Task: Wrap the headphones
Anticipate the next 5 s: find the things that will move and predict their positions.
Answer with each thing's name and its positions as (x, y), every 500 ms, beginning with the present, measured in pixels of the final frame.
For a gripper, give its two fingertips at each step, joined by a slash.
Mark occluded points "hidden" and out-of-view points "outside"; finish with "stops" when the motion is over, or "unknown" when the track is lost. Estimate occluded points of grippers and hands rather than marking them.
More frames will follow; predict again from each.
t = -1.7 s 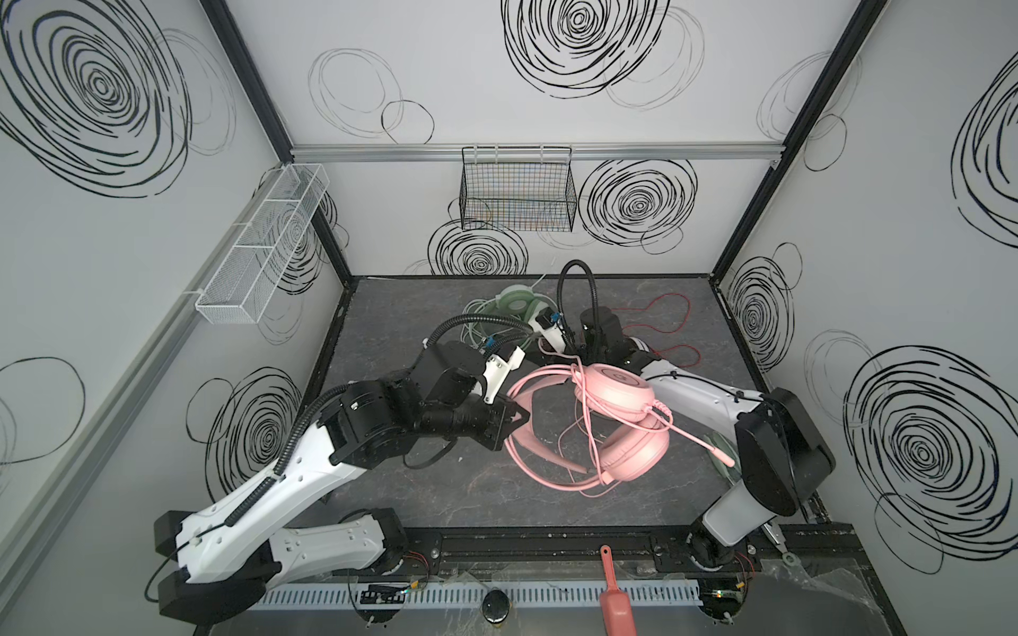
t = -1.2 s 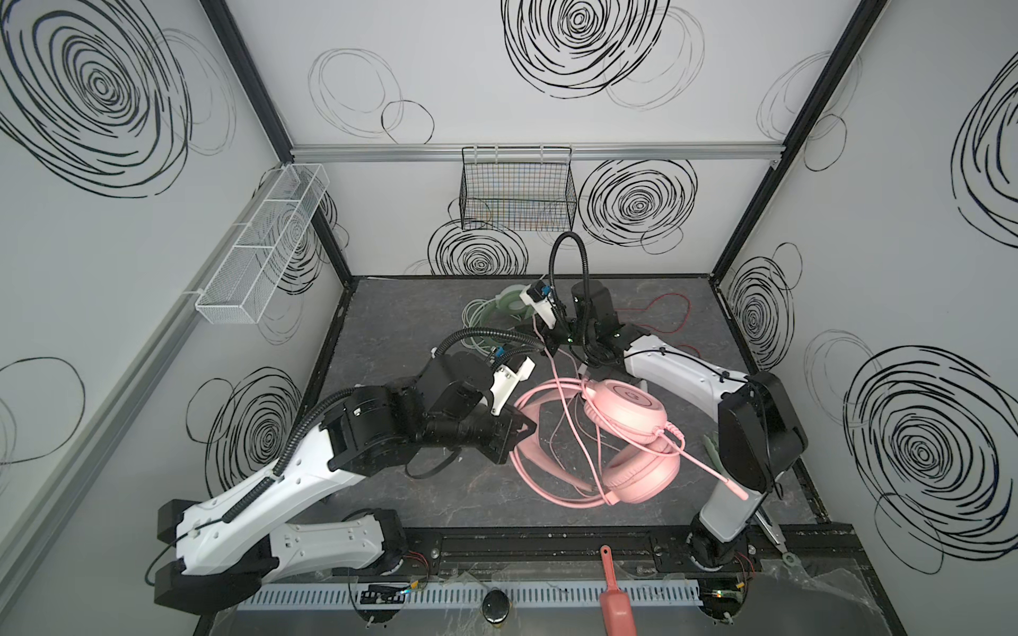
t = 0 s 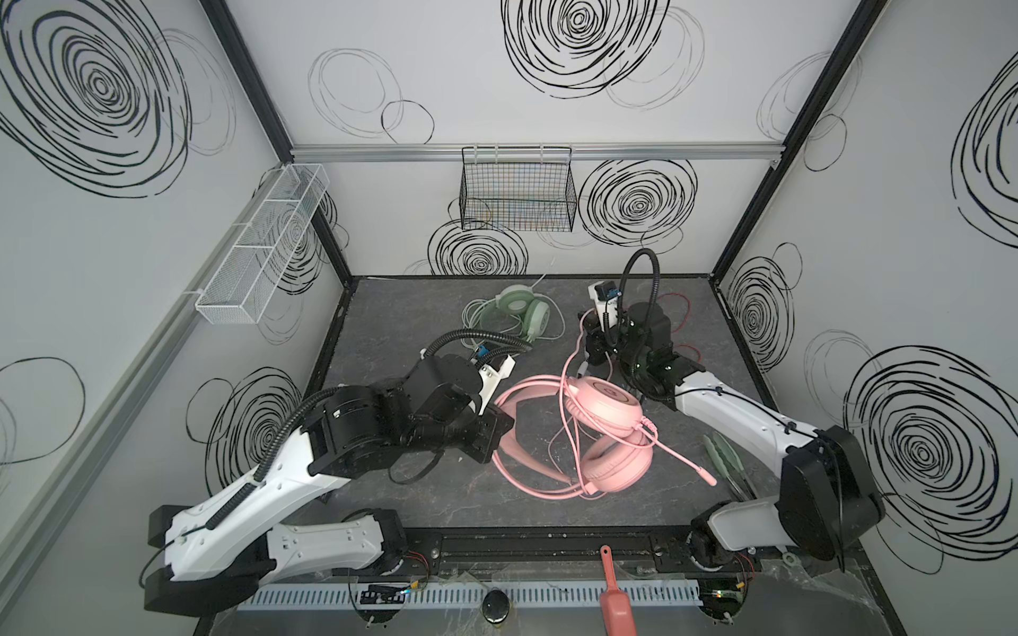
pink headphones: (582, 436) (585, 381) (584, 331) (574, 296) (573, 293) (571, 292) (558, 284) (517, 260) (494, 252) (471, 243) (453, 242)
robot's left gripper: (516, 424)/(518, 425) (520, 391)/(522, 392) (505, 323)/(507, 324) (495, 297)/(497, 297) (495, 293)/(497, 294) (493, 292)/(494, 292) (489, 291)/(491, 291) (442, 267)/(444, 267) (418, 255)/(420, 254) (394, 252)/(396, 252) (380, 253)/(383, 253)
robot's right gripper: (578, 314)/(578, 313) (545, 368)/(556, 357) (569, 399)/(588, 376) (589, 409)/(607, 391) (551, 426)/(563, 415) (527, 431)/(540, 423) (527, 429)/(527, 429) (535, 462)/(535, 461) (533, 481)/(533, 481) (557, 475)/(557, 475) (579, 453)/(579, 453)

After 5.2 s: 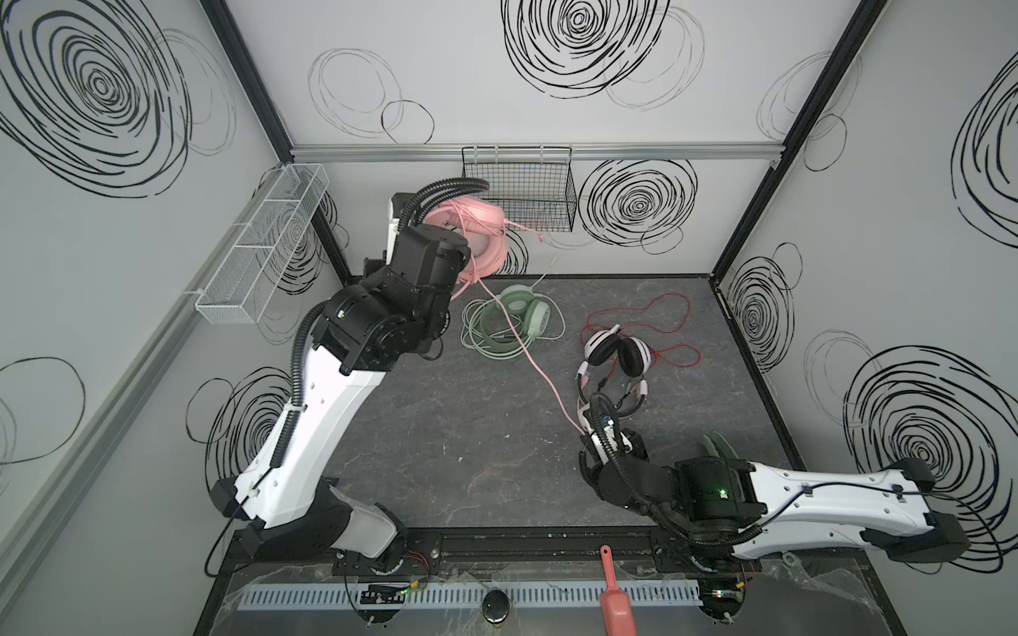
pink headphones: (458, 242) (442, 245) (422, 240) (444, 275) (479, 328) (515, 381) (536, 417) (536, 425) (536, 434) (592, 476) (581, 433)
robot's left gripper: (387, 255)/(390, 255) (374, 254)/(376, 254) (360, 252)/(362, 252) (388, 282)/(389, 282) (447, 324)/(449, 324) (483, 370)/(485, 371) (461, 390)/(463, 390) (436, 377)/(438, 378) (483, 411)/(485, 412) (537, 448)/(538, 450) (523, 415)/(525, 416)
robot's right gripper: (582, 437)/(582, 437) (609, 404)/(609, 404) (591, 430)/(591, 430) (625, 378)/(625, 377) (626, 333)/(626, 333) (640, 296)/(640, 296) (635, 293)/(635, 293) (638, 289)/(638, 289) (619, 285)/(619, 285) (600, 290)/(600, 290) (573, 355)/(573, 355)

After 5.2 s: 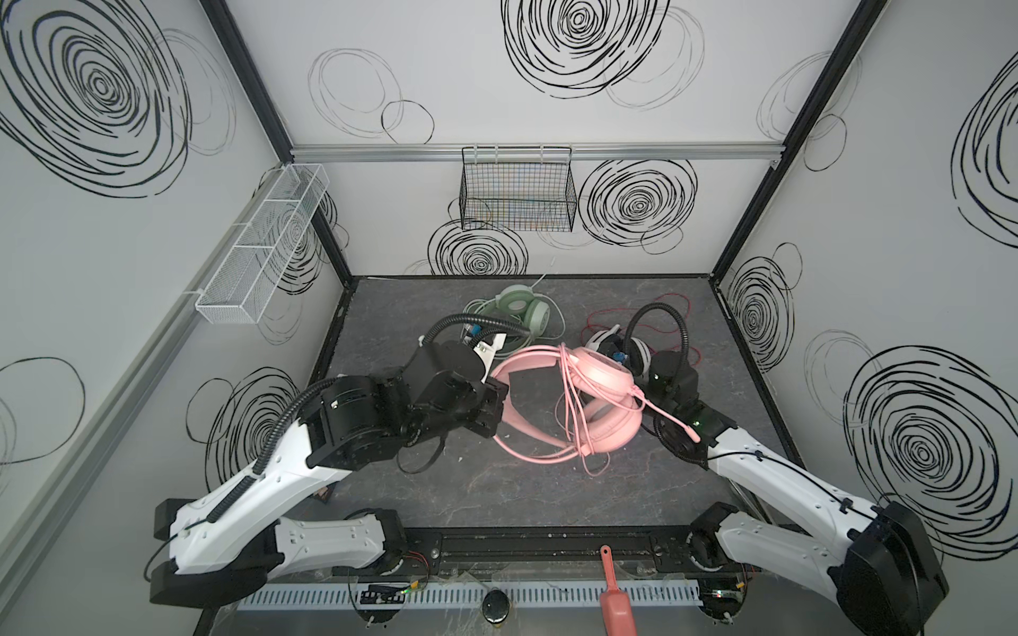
pink headphones: (573, 402) (582, 326) (566, 288) (530, 270) (501, 299) (504, 350) (528, 393) (525, 399) (519, 388) (540, 415) (560, 441)
robot's left gripper: (509, 388)/(510, 389) (506, 321)/(508, 321) (490, 285)/(491, 285) (465, 272)/(467, 271) (442, 301)/(443, 301) (454, 346)/(456, 346) (475, 383)/(477, 383) (465, 388)/(467, 388) (455, 380)/(457, 380) (447, 373)/(449, 374) (500, 419)/(502, 420)
robot's right gripper: (566, 374)/(568, 371) (558, 402)/(560, 396) (566, 426)/(566, 426) (555, 452)/(555, 452) (555, 421)/(555, 421) (588, 365)/(588, 365) (606, 352)/(606, 352) (593, 364)/(593, 364) (611, 359)/(611, 359) (611, 349)/(611, 349) (585, 359)/(585, 359)

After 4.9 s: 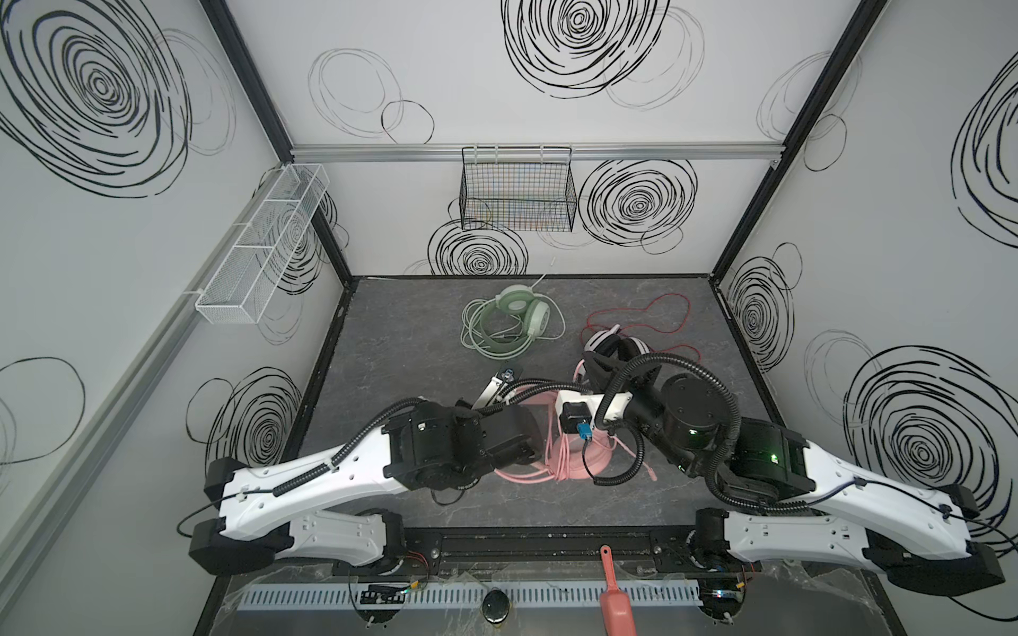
pink headphones: (557, 437) (573, 455) (568, 450) (536, 377) (531, 354) (526, 342) (522, 339) stops
robot's left gripper: (498, 414)/(500, 415) (510, 432)/(512, 433) (508, 420)/(510, 421) (476, 365)/(478, 366) (468, 339)/(469, 339) stops
robot's right gripper: (585, 354)/(585, 354) (577, 359)/(577, 359) (564, 373)/(572, 344) (596, 383)/(608, 357) (583, 450)/(588, 424) (523, 436)/(529, 416) (530, 349)/(545, 341) (506, 360)/(519, 353) (519, 353)/(535, 345) (511, 352)/(530, 344) (503, 367)/(520, 357)

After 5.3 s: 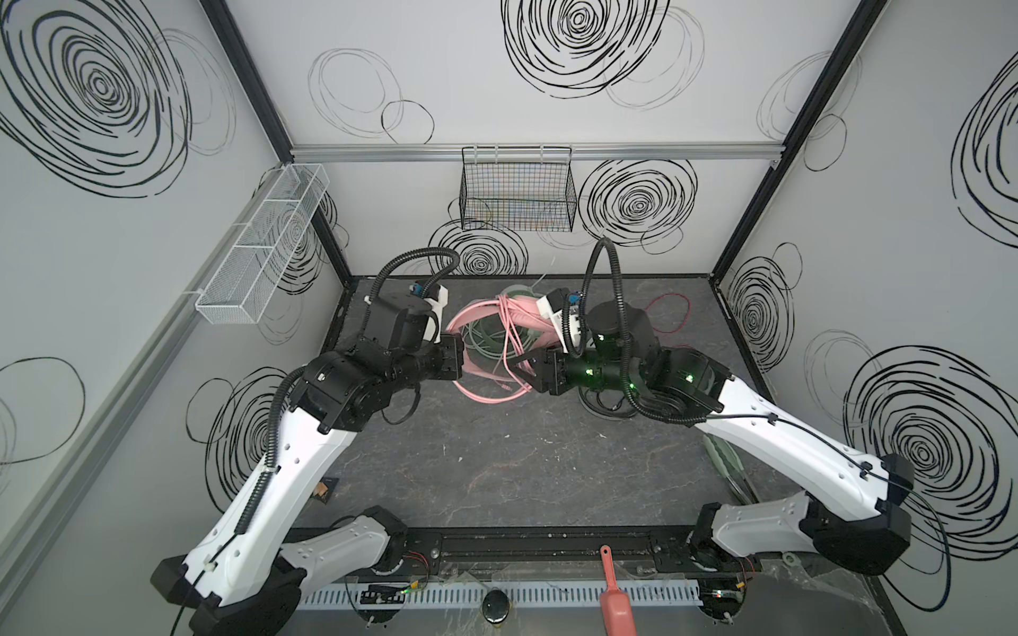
pink headphones: (515, 345) (515, 345) (511, 340) (512, 333) (515, 309) (512, 299) stops
robot's left gripper: (461, 342)/(463, 342) (461, 343)/(462, 343) (458, 340)/(459, 340) (457, 333)/(459, 333) (454, 313)/(456, 313) (450, 303)/(452, 303) stops
robot's right gripper: (507, 367)/(520, 361) (511, 367)/(524, 362) (516, 396)/(531, 389) (553, 390)/(568, 382) (537, 466)/(550, 449) (520, 398)/(533, 378) (499, 392)/(505, 373) (503, 389)/(509, 373) (507, 387)/(516, 367) (493, 369)/(498, 359) (506, 386)/(507, 383)

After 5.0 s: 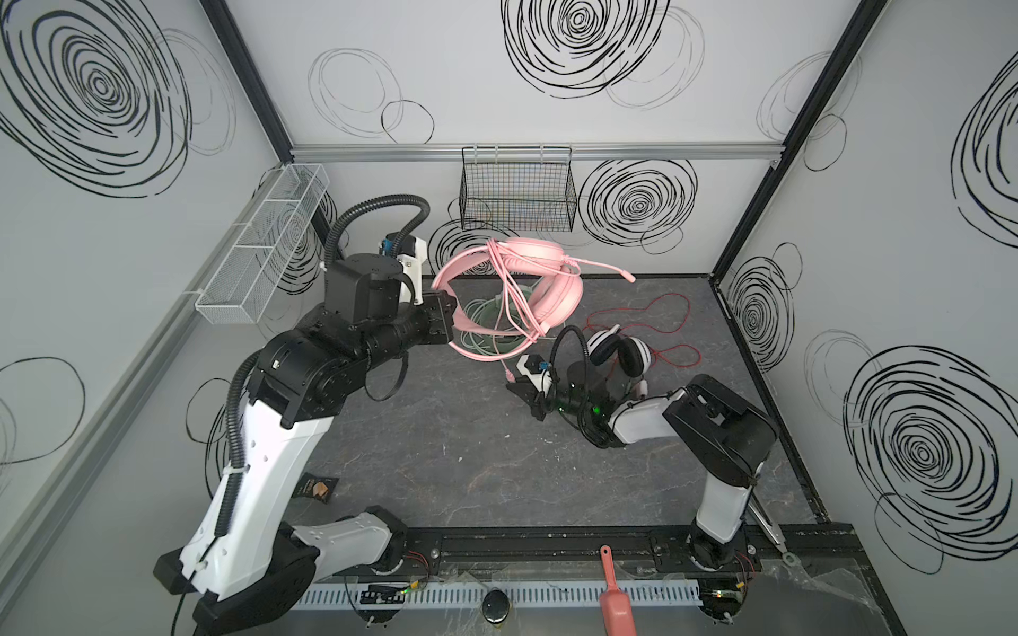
pink headphones: (514, 294) (514, 296) (514, 296) (514, 296) (514, 296) (506, 290) (492, 284) (476, 295) (496, 348) (528, 423) (541, 455)
robot's left gripper: (452, 298)/(454, 298) (452, 300)/(453, 300) (452, 300)/(453, 300) (452, 300)/(453, 300) (452, 300)/(454, 300) (447, 295)/(449, 294) (431, 285)/(433, 285) (414, 297)/(416, 297) (445, 334)/(446, 334) (494, 404)/(495, 405) (509, 431)/(510, 432)
robot's right gripper: (506, 386)/(507, 383) (501, 382)/(505, 373) (500, 372)/(508, 359) (503, 377)/(511, 362) (499, 368)/(499, 367) (511, 407)/(512, 406) (533, 425)/(534, 424) (548, 424)/(548, 423) (561, 388)/(561, 387) (569, 396)/(569, 395) (568, 417)/(568, 416)

